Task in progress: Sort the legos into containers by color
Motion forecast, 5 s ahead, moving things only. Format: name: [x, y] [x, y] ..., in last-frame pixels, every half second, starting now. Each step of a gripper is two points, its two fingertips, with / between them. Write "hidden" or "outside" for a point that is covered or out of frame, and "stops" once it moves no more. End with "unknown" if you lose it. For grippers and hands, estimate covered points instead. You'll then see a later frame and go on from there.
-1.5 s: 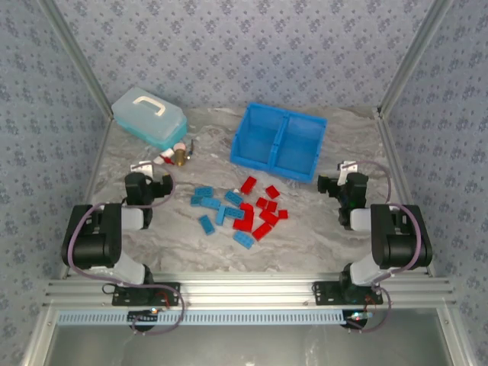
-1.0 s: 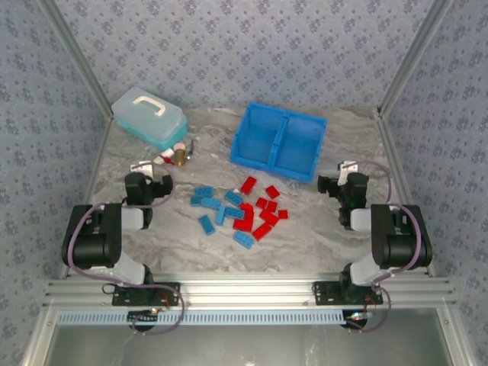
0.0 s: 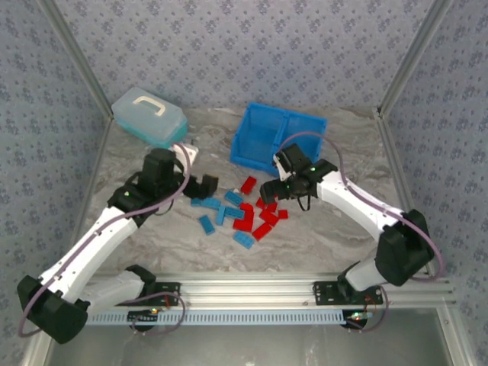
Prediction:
small red lego brick: hidden hidden hidden [276, 182] [284, 164] [289, 158] stops
small red lego brick: [271, 207] [272, 207] [273, 207] [274, 207] [274, 207] [274, 207] hidden hidden hidden hidden [269, 196]
robot's left gripper: [188, 168]/[214, 178] [205, 201]/[221, 221] [206, 202]/[221, 224] [203, 201]/[219, 223] [201, 202]/[217, 224] stops
robot's right gripper: [267, 196]/[292, 190] [268, 198]/[285, 194] [265, 192]/[274, 190] [270, 157]/[278, 155] [281, 148]/[290, 148] [278, 147]/[293, 147] [269, 199]/[284, 197] [270, 208]/[281, 207] [270, 206]/[282, 206] [264, 192]/[277, 192] [266, 190]/[274, 190]

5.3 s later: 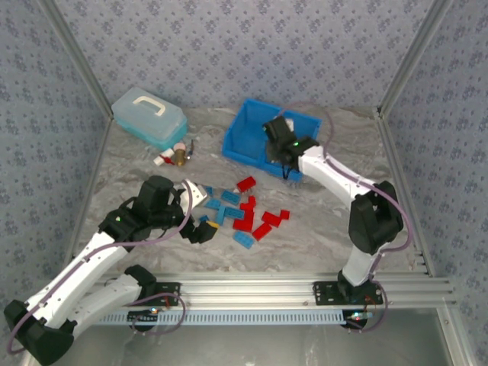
small red lego brick: [284, 214] [284, 214] [284, 214] [284, 214] hidden hidden [285, 205] [281, 156] [280, 150] [276, 158] [276, 158]
robot's left gripper: [201, 204]/[217, 227] [201, 204]/[217, 227] [201, 204]/[217, 226] [203, 206]/[218, 229] [214, 216]/[222, 240] [212, 214]/[221, 239] [211, 213]/[221, 237] [205, 208]/[218, 231] [198, 198]/[215, 220] stops
robot's right gripper: [274, 151]/[283, 151] [285, 141]/[294, 142] [282, 134]/[297, 135] [289, 200]/[305, 201] [282, 211]/[297, 214] [284, 214]/[292, 215] [282, 205]/[290, 206] [281, 128]/[289, 129] [281, 143]/[288, 143] [281, 141]/[294, 141] [274, 206]/[287, 202]

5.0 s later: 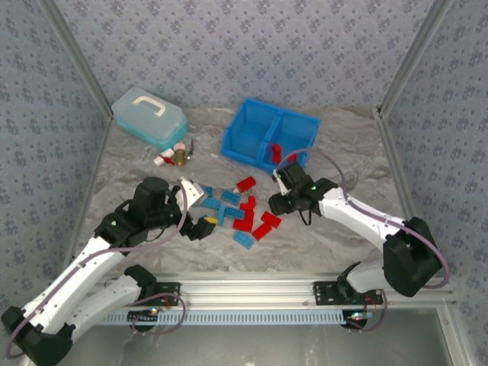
long red lego brick: [271, 219] [270, 219] [268, 219] [265, 219] [266, 218] hidden hidden [288, 146] stops
long red lego brick: [262, 231] [262, 231] [257, 233] [253, 235] stops
robot's right gripper: [274, 206]/[287, 201] [273, 221]/[283, 216] [265, 222]/[277, 215] [259, 219]/[268, 215] [261, 219]/[269, 215] [270, 186]/[279, 184] [285, 137]/[294, 137] [282, 143]/[293, 144] [281, 138]/[294, 138] [261, 163]/[277, 162] [239, 178]/[258, 184]

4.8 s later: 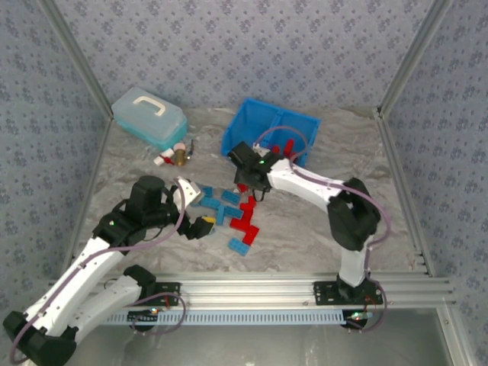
long red lego brick: [288, 147] [288, 147] [288, 147] [288, 147] [288, 147] [288, 147] [286, 149] [282, 155] stops
long red lego brick: [246, 184] [246, 185] [246, 187] hidden hidden [291, 139] [289, 143] hidden hidden hidden [288, 146]
robot's right gripper: [244, 177]/[262, 182] [240, 180]/[259, 188] [243, 182]/[257, 188] [248, 185]/[256, 187] [256, 152]/[265, 153] [293, 135]/[301, 137] [281, 143]/[289, 144] [274, 150]/[288, 151] [272, 137]/[287, 137] [251, 186]/[266, 185] [247, 199]/[255, 198]

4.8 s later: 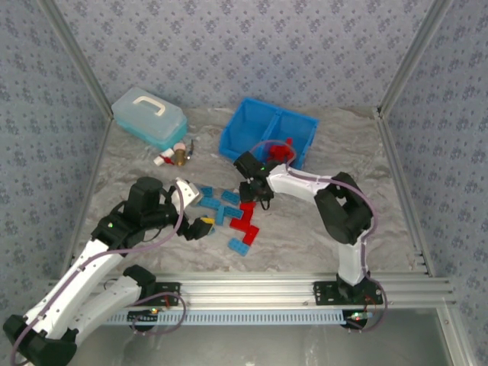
small red lego brick: [252, 201] [262, 182] [272, 163] [280, 149] [284, 152] hidden hidden [285, 153] stops
small red lego brick: [246, 207] [247, 208] [247, 208] [247, 208] [247, 208] [247, 208] [247, 209] [248, 208] [268, 200] [295, 191] hidden
robot's right gripper: [246, 198]/[258, 196] [249, 198]/[255, 198] [269, 150]/[276, 150] [283, 141]/[289, 141] [284, 145]/[297, 144] [261, 162]/[278, 160] [240, 204]/[261, 199] [239, 207]/[250, 205] [250, 179]/[262, 177] [269, 150]/[284, 149] [296, 186]/[323, 185]

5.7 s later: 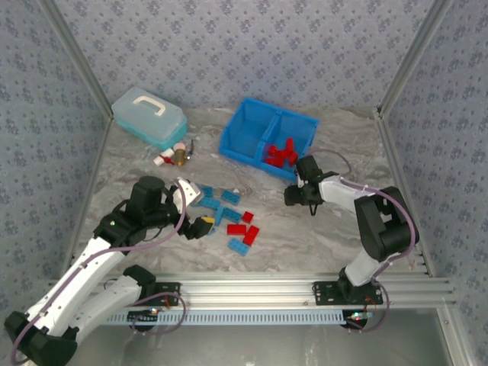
small red lego brick: [247, 217] [247, 217] [247, 217] [247, 217] [247, 217] [247, 217] hidden hidden hidden hidden [283, 153]
robot's right gripper: [289, 200]/[307, 199] [289, 198]/[301, 197] [272, 139]/[285, 137] [274, 151]/[292, 147] [262, 169]/[281, 164] [247, 220]/[261, 210] [243, 221]/[252, 214] [253, 194]/[260, 190] [277, 141]/[286, 140] [276, 149]/[291, 147] [254, 196]/[273, 193]

